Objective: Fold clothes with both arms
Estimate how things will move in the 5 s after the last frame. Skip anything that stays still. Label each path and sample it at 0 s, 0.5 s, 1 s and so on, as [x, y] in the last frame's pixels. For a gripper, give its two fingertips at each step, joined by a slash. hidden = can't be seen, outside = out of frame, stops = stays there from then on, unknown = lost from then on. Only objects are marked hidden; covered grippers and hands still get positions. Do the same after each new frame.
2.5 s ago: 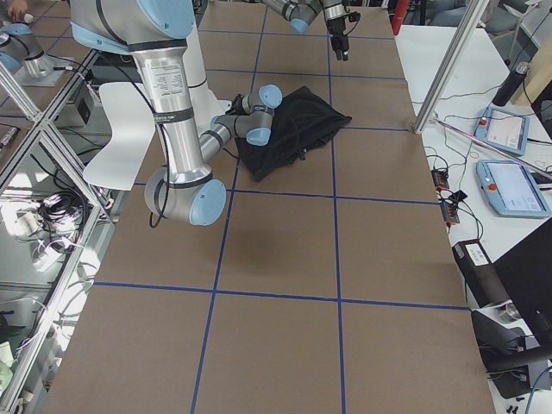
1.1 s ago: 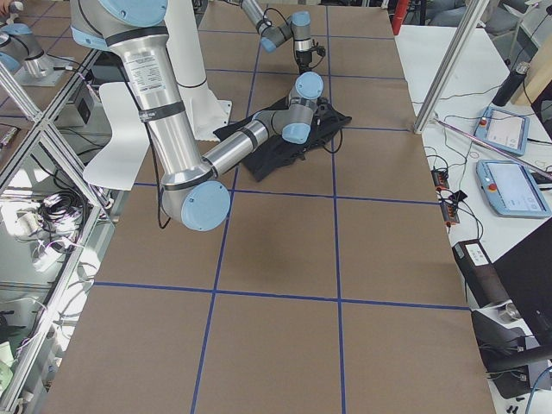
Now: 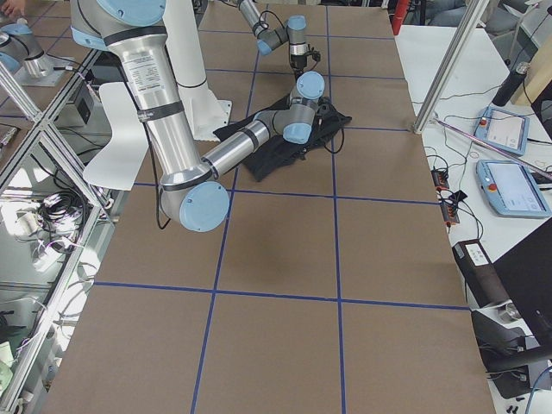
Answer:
black garment: [283, 131] [295, 127] [307, 123] [315, 120] stops
robot's left gripper: [300, 92]/[301, 94] [310, 87]/[310, 87] [336, 89]/[336, 89] [359, 90]/[359, 90] [360, 78]/[363, 80] [350, 64]/[353, 68] [345, 62]/[348, 66] stops
robot's right gripper: [294, 100]/[287, 121] [296, 101]/[289, 122] [302, 102]/[296, 124] [307, 105]/[301, 127] [303, 109]/[299, 130] [294, 116]/[294, 135] [279, 127]/[282, 140] [281, 133]/[284, 143] [282, 133]/[287, 143] [280, 135]/[284, 144] [278, 137]/[283, 147]

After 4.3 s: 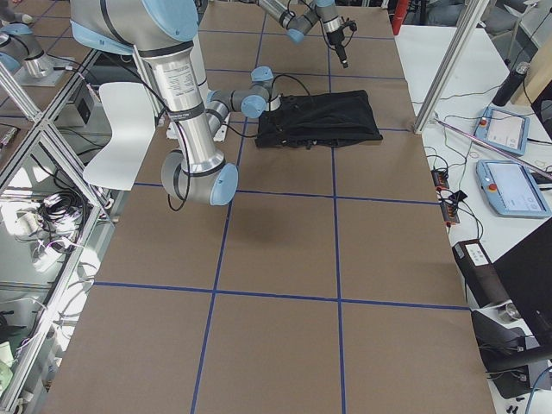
robot's right gripper: [280, 135]/[285, 144] [279, 136]/[283, 145] [279, 138]/[283, 148] [283, 141]/[288, 151] [281, 149]/[286, 158] [276, 144]/[282, 154] [289, 123]/[295, 133] [291, 124]/[294, 131] [286, 122]/[293, 132] [287, 125]/[294, 135] [290, 128]/[297, 139]

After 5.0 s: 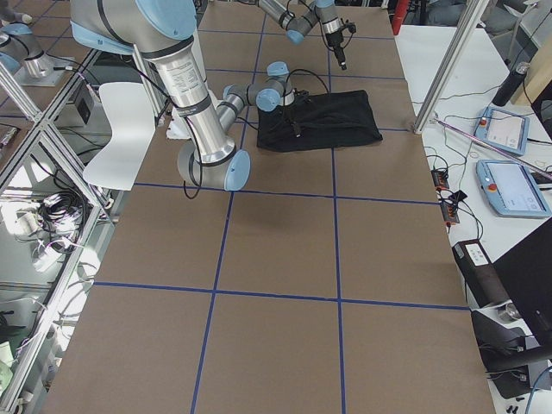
robot's right gripper: [291, 129]/[298, 139] [301, 138]/[309, 149] [299, 152]/[308, 163] [308, 136]/[317, 147] [304, 124]/[314, 134] [301, 125]/[311, 134] [308, 131]/[317, 140] [325, 146]/[330, 150] [330, 148]/[333, 150] [334, 132]/[337, 135] [343, 124]/[344, 126]

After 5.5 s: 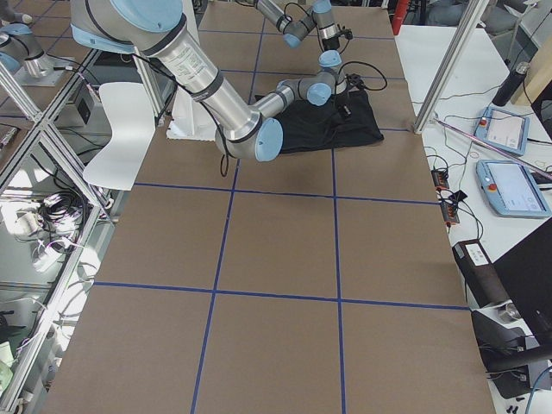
robot's left gripper: [337, 72]/[340, 76] [337, 72]/[340, 76] [337, 72]/[340, 76] [337, 72]/[340, 76] [337, 72]/[340, 76] [338, 72]/[340, 76] [337, 72]/[340, 76] [337, 72]/[340, 76] [343, 78]/[346, 82] [360, 82]/[364, 86] [370, 86]/[374, 90]
robot's right gripper: [344, 119]/[346, 121] [340, 120]/[344, 125] [340, 124]/[342, 126] [341, 126]/[341, 126] [343, 130]/[343, 130] [340, 138]/[340, 138] [340, 147]/[340, 147] [343, 135]/[348, 143] [345, 115]/[351, 129] [345, 107]/[350, 123] [344, 109]/[349, 125]

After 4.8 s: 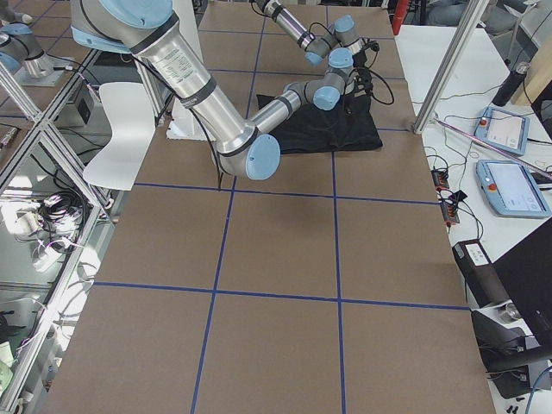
black garment: [318, 123] [318, 123] [318, 123] [323, 122] [333, 118] [347, 111] stops
robot's left gripper: [367, 84]/[371, 88] [371, 88]/[375, 93] [366, 96]/[370, 100] [367, 101]/[368, 102] [384, 85]/[384, 85] [395, 73]/[395, 73] [402, 58]/[406, 59] [388, 50]/[394, 53] [371, 58]/[375, 60] [364, 63]/[368, 65] [364, 63]/[368, 65]
robot's right gripper: [344, 108]/[349, 124] [344, 110]/[350, 126] [347, 110]/[352, 126] [348, 113]/[354, 129] [349, 118]/[355, 136] [350, 120]/[355, 138] [347, 117]/[351, 136] [333, 106]/[332, 124] [323, 108]/[318, 125] [312, 113]/[307, 128] [309, 118]/[304, 132]

